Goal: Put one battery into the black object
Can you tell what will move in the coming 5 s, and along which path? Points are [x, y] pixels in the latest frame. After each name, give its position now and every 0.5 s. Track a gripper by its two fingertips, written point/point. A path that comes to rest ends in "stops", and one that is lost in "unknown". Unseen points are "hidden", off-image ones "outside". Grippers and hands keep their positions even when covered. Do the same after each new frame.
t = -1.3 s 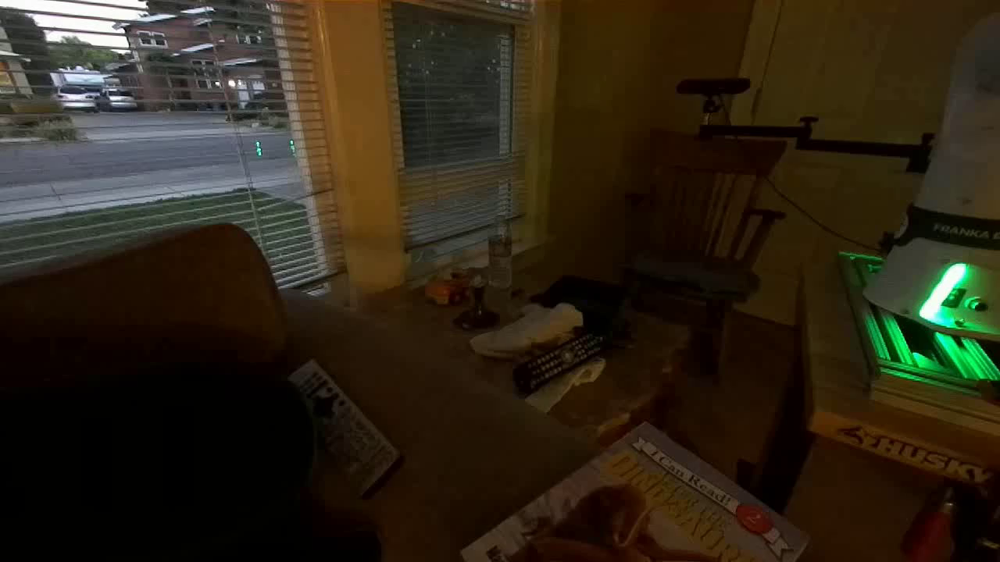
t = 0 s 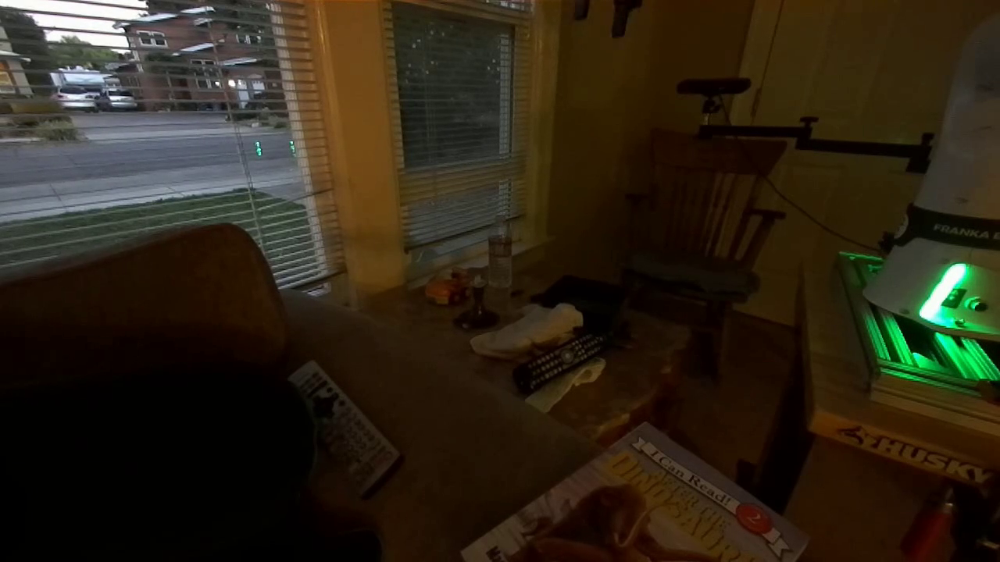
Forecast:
gripper: [616, 37]/[580, 22] [593, 124]/[557, 127] [583, 174]/[550, 179] [567, 209]/[538, 214] [566, 208]/[537, 213] [561, 238]/[535, 246] [542, 251]/[517, 259] [530, 262]/[505, 271] [528, 274]/[504, 284] stops

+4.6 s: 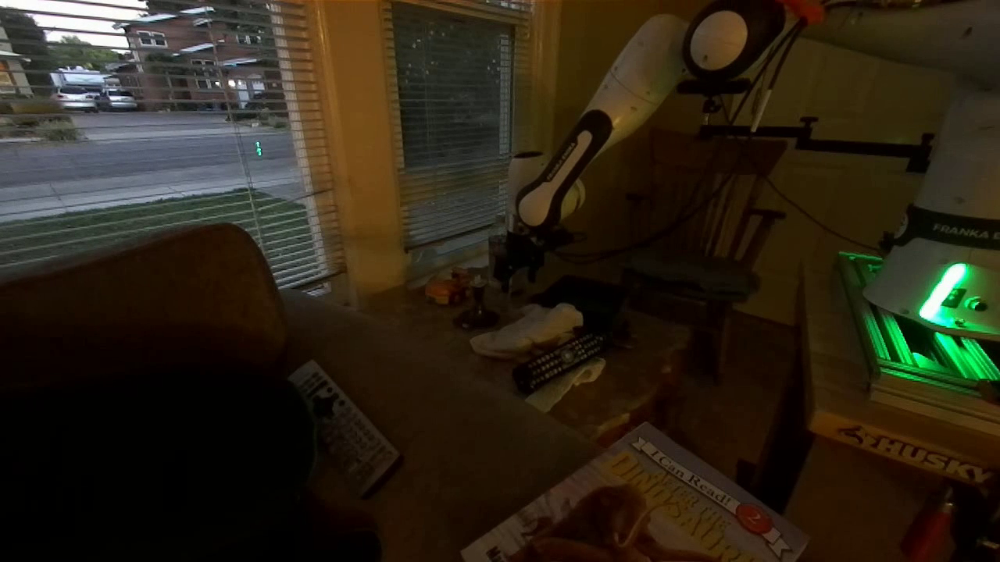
small battery: [517, 293] [517, 293] [517, 293] [515, 285] [531, 270] [561, 266] [575, 276] [569, 289] [562, 298] hidden hidden
gripper: [530, 281]/[506, 291] [528, 284]/[507, 292] [522, 289]/[509, 294] [522, 285]/[509, 290] [534, 266]/[520, 272] [576, 258]/[562, 265] [591, 272]/[579, 280] [582, 283]/[570, 290] [570, 291]/[561, 298] [566, 296]/[556, 304] [558, 258]/[543, 270]

